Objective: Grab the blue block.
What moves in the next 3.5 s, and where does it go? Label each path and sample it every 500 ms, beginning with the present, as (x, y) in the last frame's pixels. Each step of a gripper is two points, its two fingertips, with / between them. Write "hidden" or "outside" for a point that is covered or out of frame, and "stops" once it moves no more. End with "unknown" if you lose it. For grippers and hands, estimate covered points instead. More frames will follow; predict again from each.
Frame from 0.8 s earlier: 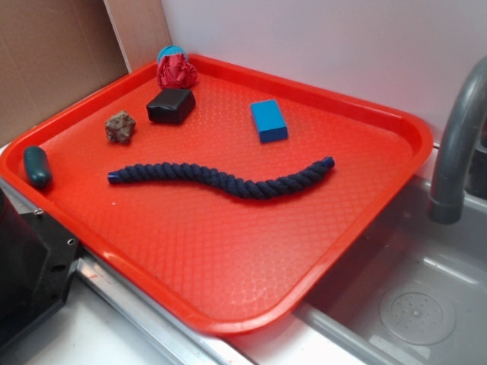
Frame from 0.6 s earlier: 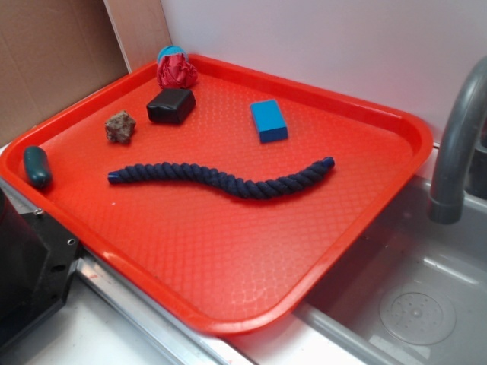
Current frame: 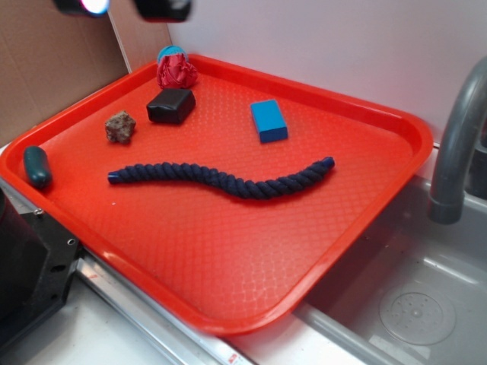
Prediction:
blue block: (269, 121) (269, 121) (269, 121) (269, 121) (274, 119) (279, 117) (192, 60) hidden
black robot gripper: (91, 11)/(154, 16) (134, 22)/(210, 22) (187, 61)/(264, 50) (210, 94)/(279, 77) (239, 114)/(299, 107) (257, 123)/(305, 122) (168, 67)/(216, 62) outside

